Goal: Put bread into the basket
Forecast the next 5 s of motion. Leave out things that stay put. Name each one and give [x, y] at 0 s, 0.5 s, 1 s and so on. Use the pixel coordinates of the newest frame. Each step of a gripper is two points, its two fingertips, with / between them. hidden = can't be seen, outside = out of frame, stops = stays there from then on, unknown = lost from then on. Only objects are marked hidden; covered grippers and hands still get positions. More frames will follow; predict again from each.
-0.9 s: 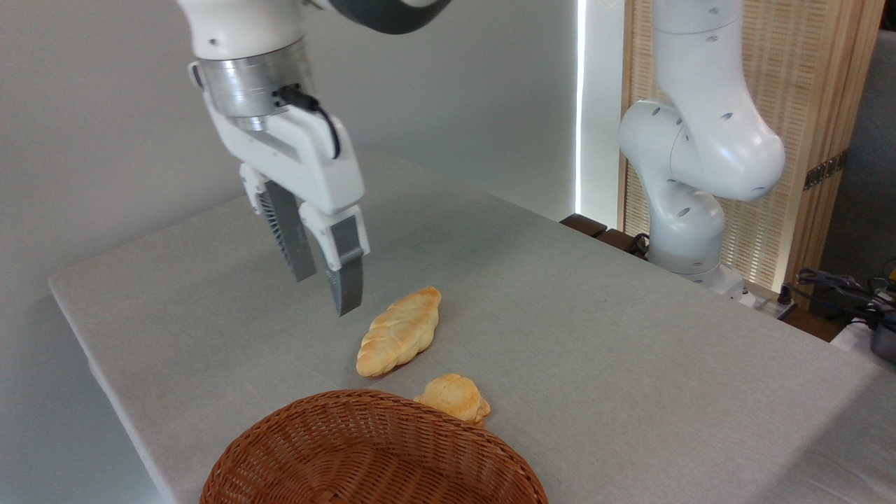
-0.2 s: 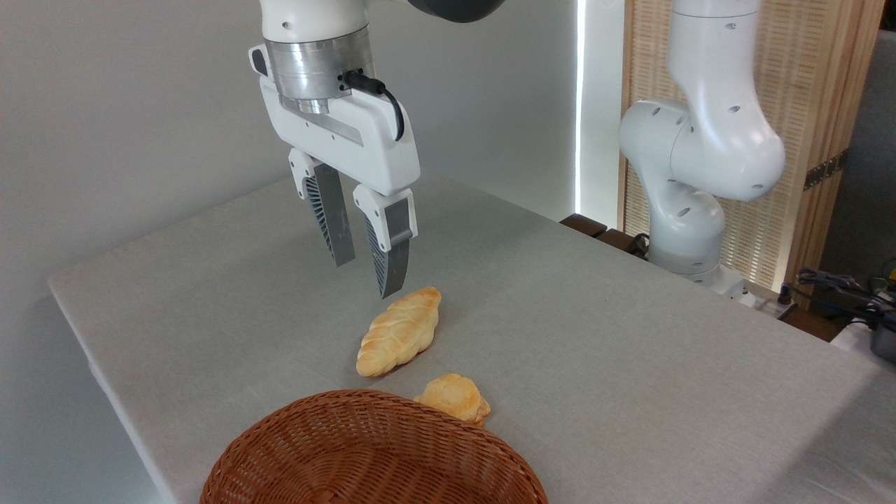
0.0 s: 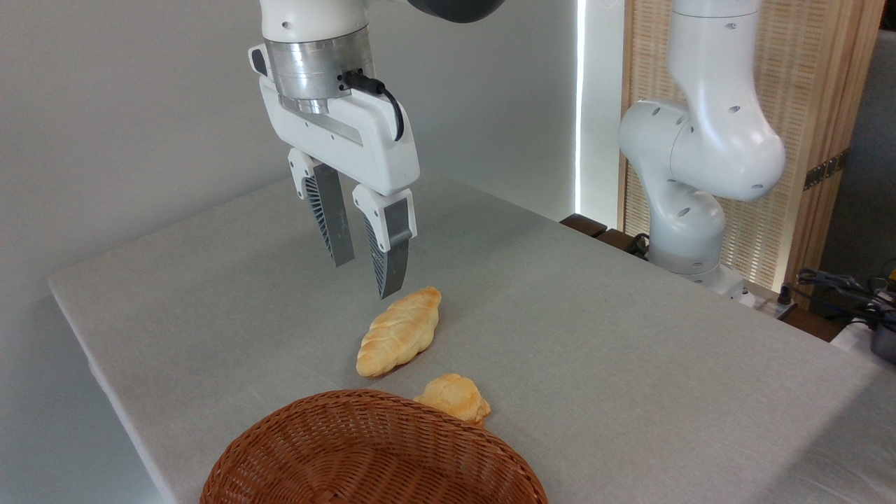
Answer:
robot gripper: [344, 262]/[391, 295] [342, 263]/[388, 297] [342, 265]/[386, 298] [342, 265]/[386, 298] [342, 265]/[386, 298] [336, 270]/[378, 301] [360, 304]/[410, 323] [374, 326]/[430, 339] [368, 321]/[423, 337] [378, 328]/[431, 346] [377, 320]/[422, 338]

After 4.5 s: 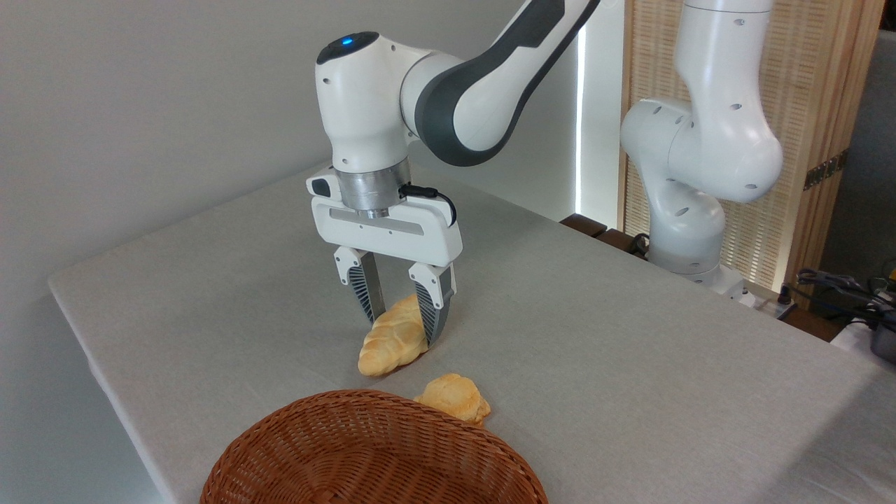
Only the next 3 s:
long golden bread loaf: [400, 333] [396, 328] [391, 322] [361, 314] [311, 346] [314, 431] [340, 472]
robot gripper: [378, 328]/[431, 346] [377, 320]/[422, 338] [376, 311]/[413, 331] [349, 300]/[383, 322] [299, 330]/[340, 356] [274, 389]/[328, 423] [262, 391]/[325, 430]

